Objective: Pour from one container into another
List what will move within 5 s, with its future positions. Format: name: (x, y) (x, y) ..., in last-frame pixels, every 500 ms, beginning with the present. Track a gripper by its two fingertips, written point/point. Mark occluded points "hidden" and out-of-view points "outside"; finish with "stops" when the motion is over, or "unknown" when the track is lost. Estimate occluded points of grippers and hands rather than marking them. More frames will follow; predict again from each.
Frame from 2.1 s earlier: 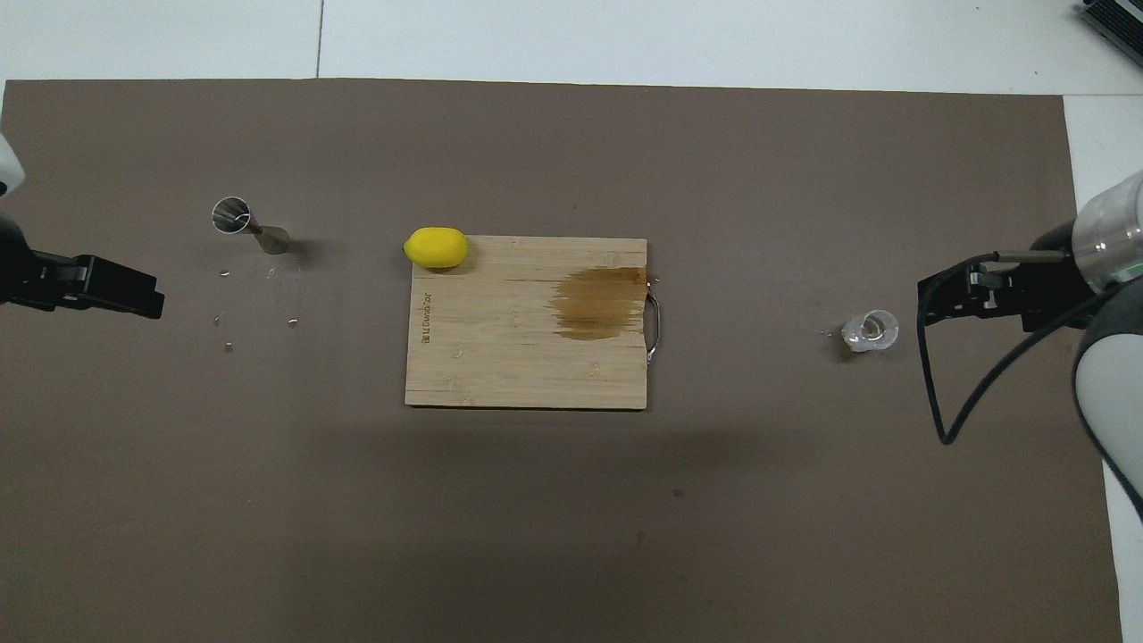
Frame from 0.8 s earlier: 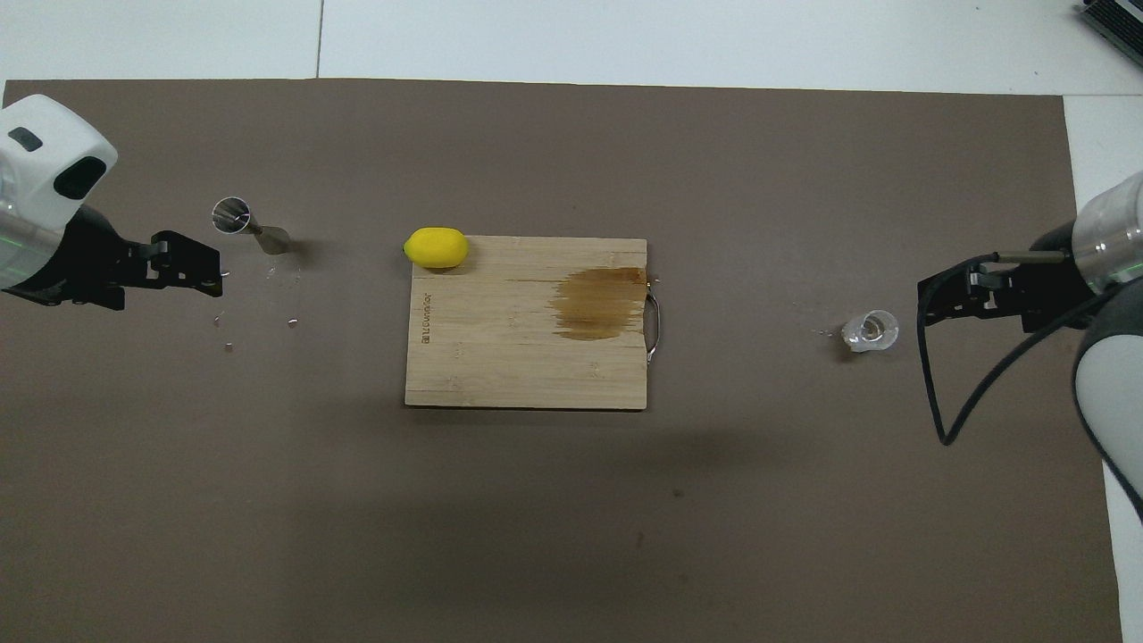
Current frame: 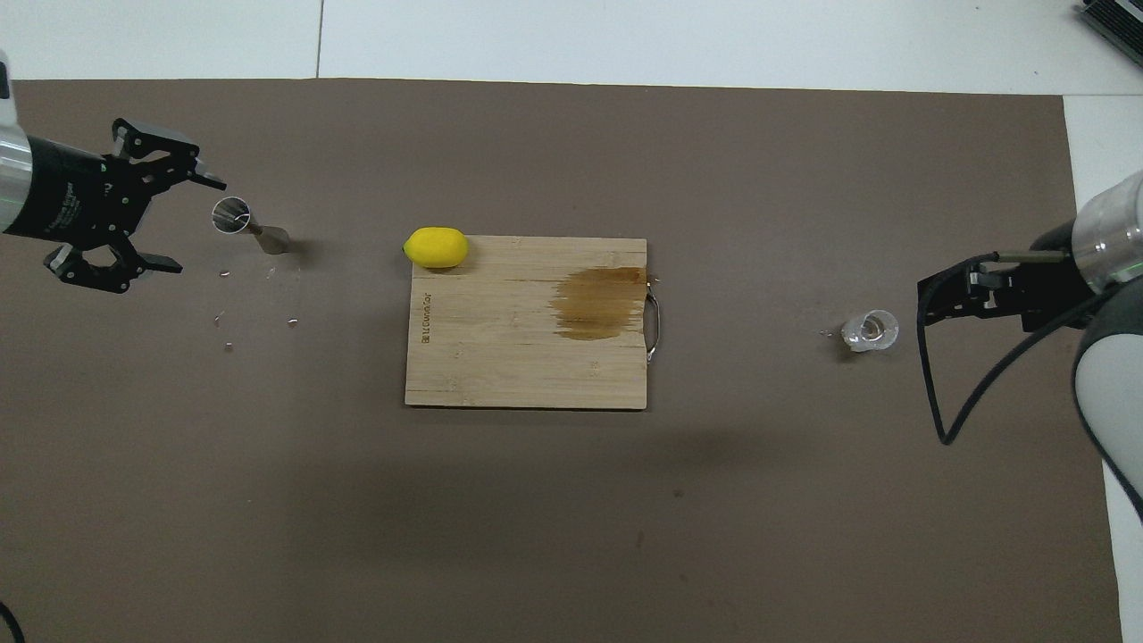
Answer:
metal jigger: (250, 227) (250, 227) (250, 227) (250, 227) (250, 227) (250, 227) (250, 227) (250, 227) (250, 227) (252, 225) (315, 222)
robot's left gripper: (210, 180)/(172, 258) (153, 151)/(167, 239) (140, 201)/(173, 268) (156, 215)/(189, 266) (178, 214)/(212, 264) (195, 208)/(228, 260) (200, 192)/(236, 243) (207, 184)/(243, 233) (212, 186)/(245, 231) (224, 193)/(244, 220) (246, 179)/(265, 208)
robot's right gripper: (1025, 320)/(927, 314) (1025, 320)/(927, 314) (1025, 320)/(927, 314) (1025, 320)/(927, 314) (1025, 320)/(927, 314) (1023, 319)/(927, 313) (1031, 317)/(933, 312) (1037, 311)/(943, 295) (1024, 310)/(944, 261) (972, 314)/(927, 248) (938, 326)/(920, 259)

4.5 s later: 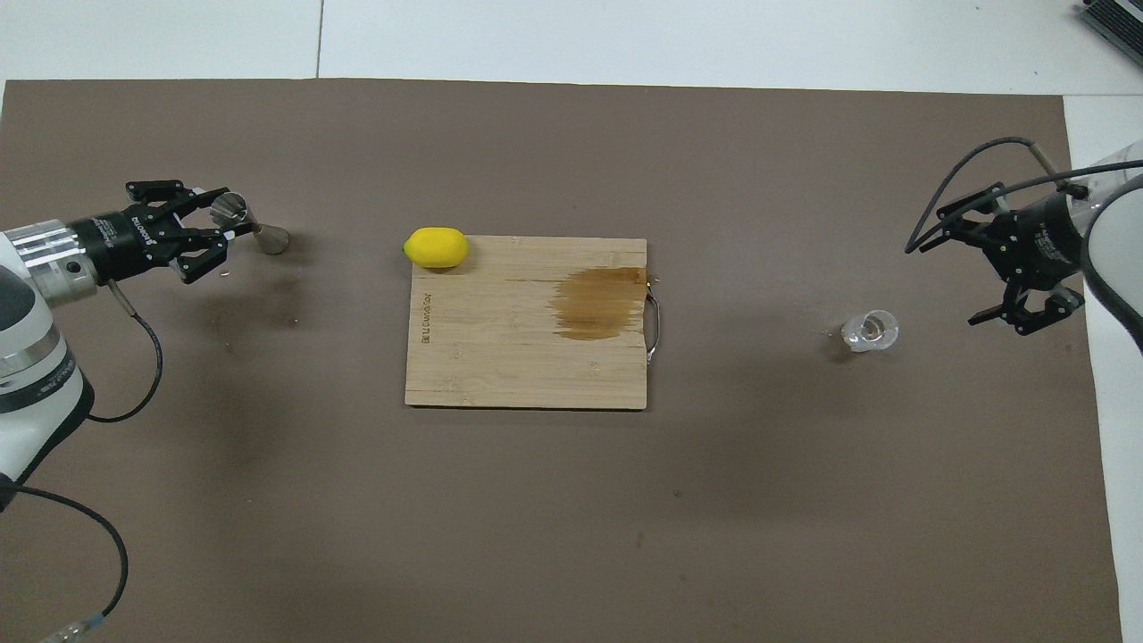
metal jigger: (250, 225) (313, 222) (376, 220) (464, 231) (563, 262) (598, 285) (604, 291) stops
clear shot glass: (870, 332) (870, 332) (870, 332) (870, 332) (870, 332) (870, 332) (870, 333) (865, 323) (849, 299) (793, 278) (730, 271)
robot's left gripper: (224, 193)/(244, 220) (245, 179)/(264, 209) (318, 167)/(333, 203) (463, 202)/(474, 240) (569, 232)/(583, 269) (601, 263)/(615, 297) (602, 262)/(615, 297) (597, 250)/(621, 316) (613, 249)/(628, 324) (520, 240)/(505, 317) (369, 150)/(345, 232)
robot's right gripper: (973, 315)/(928, 249) (938, 325)/(920, 258) (911, 346)/(900, 284) (895, 349)/(886, 288) (879, 361)/(869, 301) (872, 363)/(862, 303) (861, 356)/(854, 313) (864, 343)/(860, 311) (833, 318)/(830, 283) (781, 302)/(776, 266) (719, 295)/(715, 258)

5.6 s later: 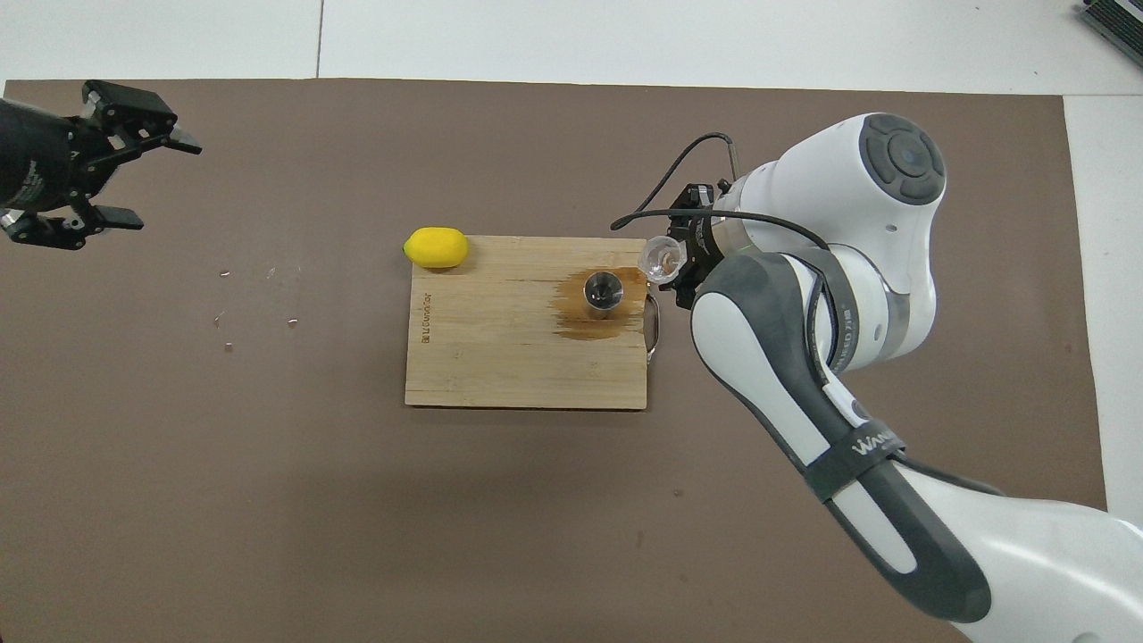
clear shot glass: (663, 261) (647, 266) (640, 273) (626, 285) hidden hidden hidden hidden hidden (630, 266) (648, 252)
robot's left gripper: (188, 142)/(137, 213) (157, 248)/(63, 264) (137, 309)/(35, 307) (127, 300)/(26, 299) (140, 302)/(39, 300) stops
robot's right gripper: (667, 284)/(664, 246) (655, 288)/(649, 252) (658, 284)/(649, 248) (645, 294)/(631, 258) (650, 292)/(633, 258) (656, 288)/(639, 254) (653, 286)/(635, 253) (654, 282)/(637, 248) (653, 278)/(636, 243) (646, 279)/(634, 242) (656, 274)/(649, 236)

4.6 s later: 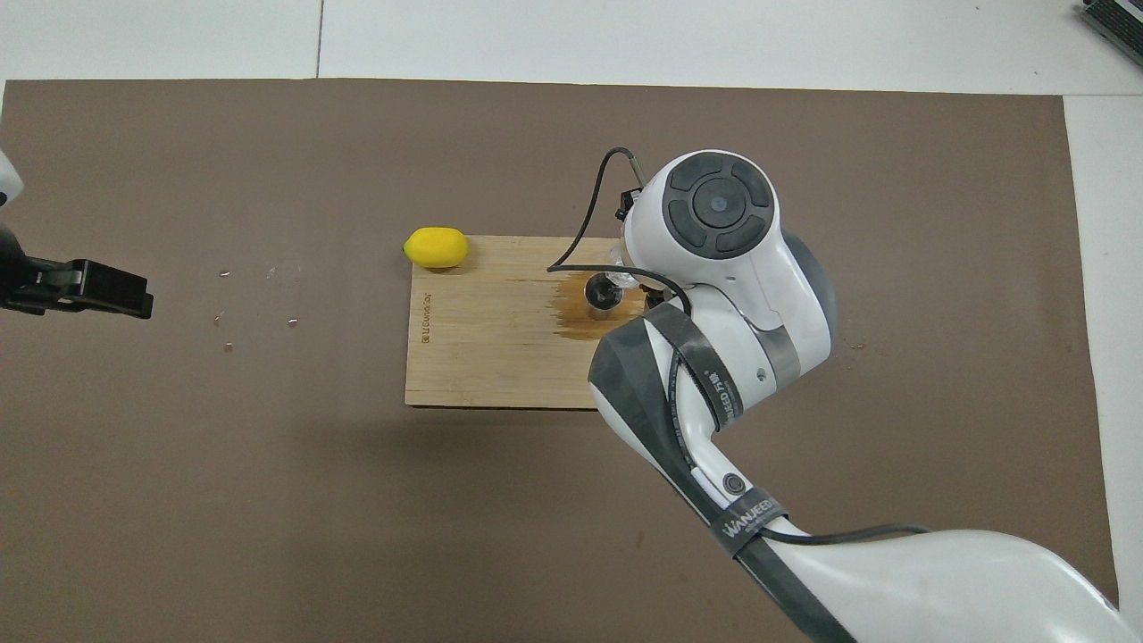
clear shot glass: (630, 266) (653, 248) (726, 243) (795, 282) (848, 322) (883, 340) (905, 343) stops
robot's right gripper: (647, 278)/(636, 241) (663, 270)/(658, 232) (722, 265)/(721, 229) (786, 305)/(783, 271) (835, 339)/(830, 306) (871, 356)/(866, 324) (893, 360)/(889, 323) (931, 365)/(917, 301) (914, 369)/(862, 319) (916, 343)/(842, 317) (1004, 311)/(915, 285)

